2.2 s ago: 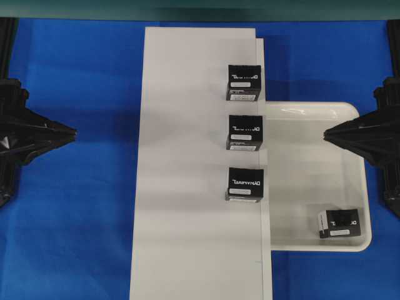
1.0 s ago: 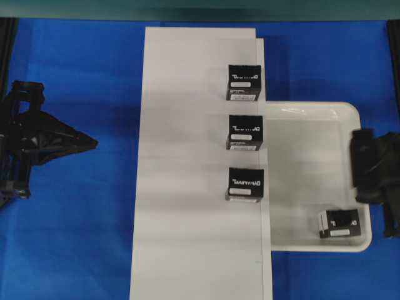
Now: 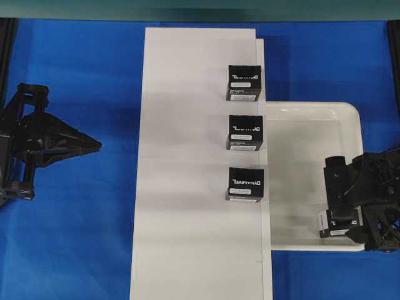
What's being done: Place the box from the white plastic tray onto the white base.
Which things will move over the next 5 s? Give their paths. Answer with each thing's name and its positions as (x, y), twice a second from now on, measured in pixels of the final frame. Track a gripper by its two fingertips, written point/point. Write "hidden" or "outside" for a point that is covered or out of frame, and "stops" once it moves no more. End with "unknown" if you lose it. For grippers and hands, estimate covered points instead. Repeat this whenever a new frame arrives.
black Dynamixel box: (339, 224) (339, 224) (339, 224) (337, 222) (333, 231) (294, 242) (268, 243) (249, 241) stops
robot's left gripper: (92, 138)/(92, 138) (93, 140)/(93, 140) (97, 142)/(97, 142) (99, 143)/(99, 143) (98, 143)/(98, 143) (98, 145)/(98, 145) (97, 145)/(97, 145) (94, 145)/(94, 145) stops
robot's right gripper: (347, 240)/(340, 196) (344, 245)/(336, 202) (344, 247)/(337, 205) (338, 239)/(337, 214) (342, 252)/(340, 224) (298, 268)/(298, 237) (258, 269)/(258, 239) (247, 265)/(249, 236) (246, 264)/(247, 235) (246, 265)/(246, 236) (243, 274)/(239, 225)

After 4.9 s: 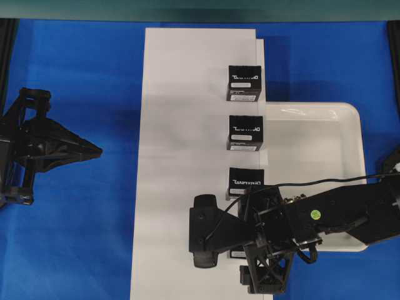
robot's left gripper: (93, 145)/(93, 145) (93, 144)/(93, 144) (92, 145)/(92, 145) (87, 144)/(87, 144) (85, 144)/(85, 144) (84, 142)/(84, 142) (81, 139)/(81, 139) (80, 138)/(80, 138) (78, 138)/(78, 138) (78, 143)/(78, 143) (77, 144)/(77, 144)
robot's right gripper: (243, 275)/(241, 226) (241, 268)/(239, 218) (246, 266)/(243, 213) (308, 240)/(299, 184) (360, 207)/(350, 156) (392, 190)/(380, 143) (385, 170)/(379, 120) (386, 173)/(379, 119) (384, 176)/(378, 122) stops

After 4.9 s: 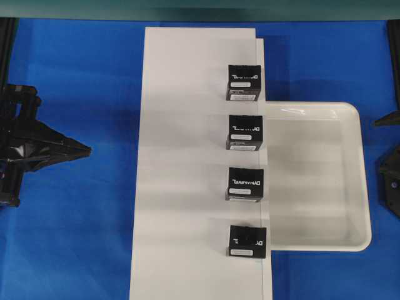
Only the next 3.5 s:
robot's left gripper: (77, 144)/(77, 144) (77, 145)/(77, 145) (76, 145)/(76, 145) (69, 142)/(69, 142) (67, 141)/(67, 141) (64, 139)/(64, 139) (47, 133)/(47, 133) (45, 133)/(45, 133)
robot's right gripper: (383, 177)/(376, 123) (380, 178)/(374, 126) (379, 180)/(373, 129) (378, 182)/(371, 132) (378, 183)/(371, 133) (380, 184)/(373, 135) (372, 183)/(365, 135) (382, 175)/(375, 123)

